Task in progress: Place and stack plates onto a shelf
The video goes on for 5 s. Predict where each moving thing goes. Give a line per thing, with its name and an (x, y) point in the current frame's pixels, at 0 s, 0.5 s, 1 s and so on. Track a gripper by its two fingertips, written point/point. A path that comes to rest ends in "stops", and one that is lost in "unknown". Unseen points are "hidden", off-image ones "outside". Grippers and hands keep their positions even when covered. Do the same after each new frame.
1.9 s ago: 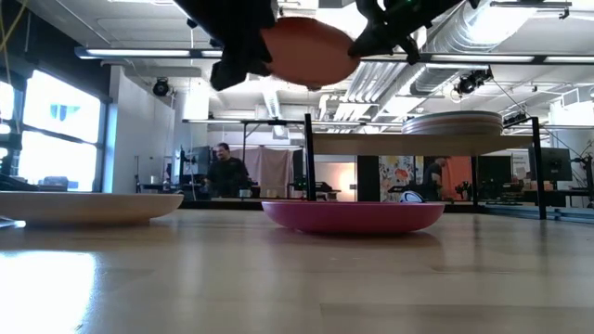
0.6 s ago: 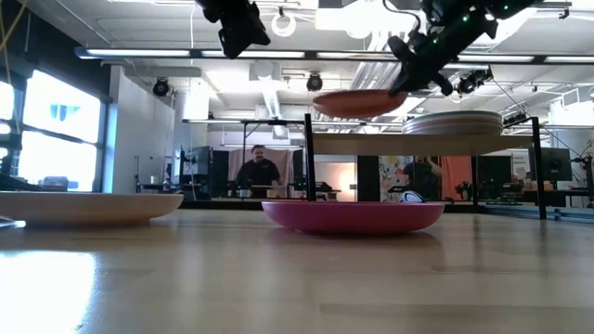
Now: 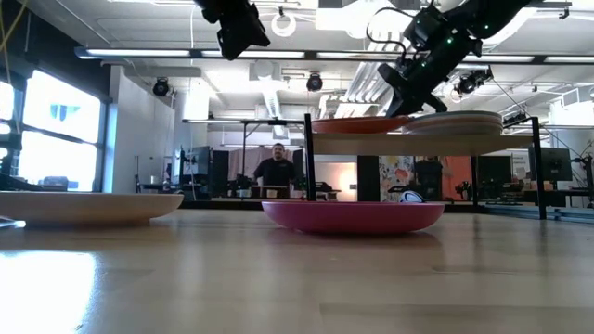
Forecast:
robot's left gripper: (264, 33)/(268, 43) (264, 33)/(268, 43) (264, 33)/(268, 43) (264, 33)/(268, 43) (264, 33)/(268, 43) (264, 33)/(268, 43) (264, 33)/(268, 43) (264, 33)/(268, 43) (259, 41)/(263, 51) (246, 70)/(250, 79) (238, 91)/(242, 97)
robot's right gripper: (385, 120)/(385, 120) (383, 125)/(383, 125) (383, 125)/(383, 125) (382, 125)/(385, 126) (384, 107)/(390, 111) (401, 105)/(407, 111) (415, 115)/(422, 120) (404, 108)/(411, 113) (392, 88)/(397, 96) (417, 103)/(424, 112) (413, 153)/(422, 159)

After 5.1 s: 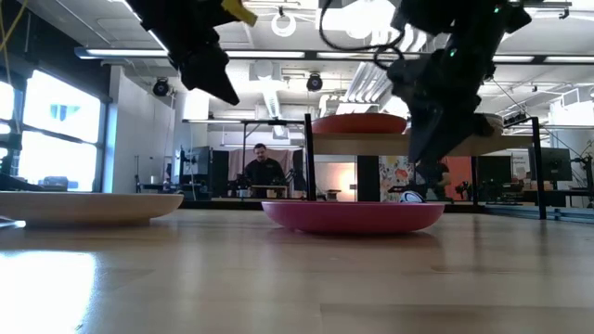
pink plate: (354, 216) (354, 216) (361, 218) (368, 219) (372, 206) (376, 192) (379, 171) (377, 117) (370, 108) (362, 98) (357, 93)
robot's left gripper: (234, 95)/(238, 101) (228, 103)/(231, 108) (228, 103)/(231, 108) (228, 103)/(231, 108) (228, 103)/(231, 108) (228, 103)/(231, 108) (228, 104)/(231, 110) (228, 112)/(231, 117) stops
robot's right gripper: (412, 164)/(421, 169) (412, 200)/(422, 203) (410, 216)/(420, 218) (414, 217)/(415, 217) (405, 192)/(405, 192) (394, 158)/(394, 158) (394, 138)/(394, 138) (385, 93)/(385, 93) (383, 62)/(383, 62) (379, 63)/(379, 63) (386, 92)/(386, 92)

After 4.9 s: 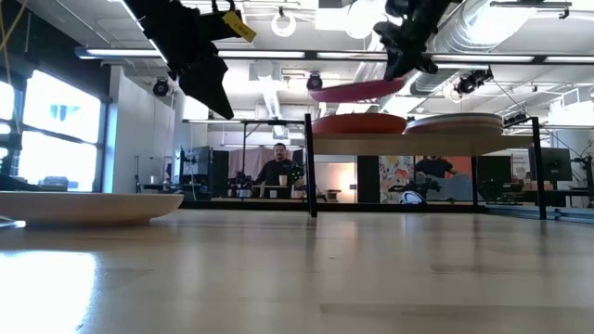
pink plate: (356, 91) (358, 103) (359, 115) (359, 119) stops
robot's left gripper: (229, 111)/(232, 116) (229, 112)/(232, 117) (229, 112)/(232, 117) (229, 112)/(232, 117) (229, 112)/(232, 117) (229, 112)/(232, 117) (196, 130)/(196, 136) (163, 149)/(166, 149) (154, 169)/(158, 168) (156, 196)/(159, 197) (152, 209)/(154, 212)
robot's right gripper: (385, 84)/(385, 84) (390, 112)/(390, 112) (389, 113)/(389, 113) (389, 114)/(389, 114) (390, 115)/(391, 116) (385, 112)/(390, 114) (371, 98)/(374, 102) (361, 78)/(364, 83) stops

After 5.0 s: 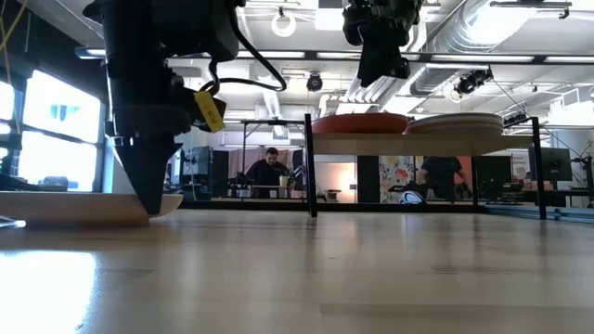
beige plate: (86, 207) (134, 206) (147, 197) (166, 166) (206, 129) (247, 102) (282, 80) (290, 76) (294, 75) (299, 73) (302, 83)
robot's left gripper: (152, 209)/(154, 212) (151, 210)/(151, 210) (131, 198)/(131, 198) (135, 159)/(135, 159) (173, 116)/(173, 116) (219, 94)/(219, 94) (237, 91)/(237, 91) (245, 87)/(244, 87) (252, 83)/(248, 87) (257, 76)/(251, 85) (253, 75)/(247, 84)
robot's right gripper: (361, 80)/(364, 85) (361, 81)/(364, 86) (360, 82)/(362, 87) (349, 80)/(353, 85) (333, 70)/(339, 79) (325, 65)/(331, 74) (325, 67)/(331, 75) (328, 72)/(328, 73) (331, 76)/(331, 76) (333, 77)/(333, 77) (338, 84)/(338, 84)

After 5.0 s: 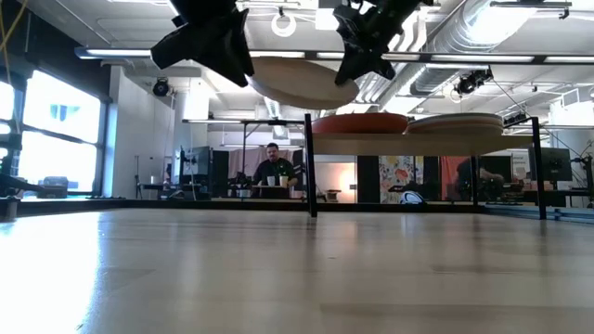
beige plate: (302, 83) (321, 71) (351, 100) (357, 115) stops
robot's left gripper: (253, 75)/(247, 84) (246, 78)/(242, 87) (245, 84)/(240, 92) (245, 84)/(240, 92) (245, 84)/(240, 92) (245, 84)/(240, 92) (245, 88)/(240, 95) (236, 99)/(233, 105) (213, 105)/(211, 111) (212, 107)/(209, 113) (218, 106)/(215, 111)
robot's right gripper: (338, 84)/(338, 84) (356, 73)/(356, 73) (383, 97)/(383, 97) (387, 113)/(387, 113) (389, 113)/(389, 113) (390, 113)/(392, 114) (387, 103)/(393, 108) (389, 64)/(392, 72) (444, 74)/(437, 83) (557, 144)/(538, 151) outside/(591, 151)

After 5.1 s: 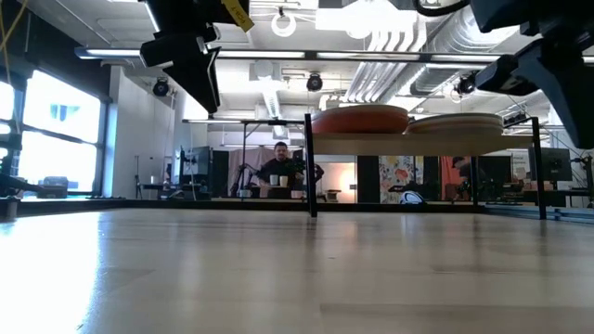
robot's right gripper: outside/(592, 150) outside outside outside outside (576, 171)/(576, 171) (526, 127)/(526, 127) (539, 176)/(539, 176) (543, 179)/(539, 180) (566, 195)/(531, 197) (591, 235)/(555, 232)

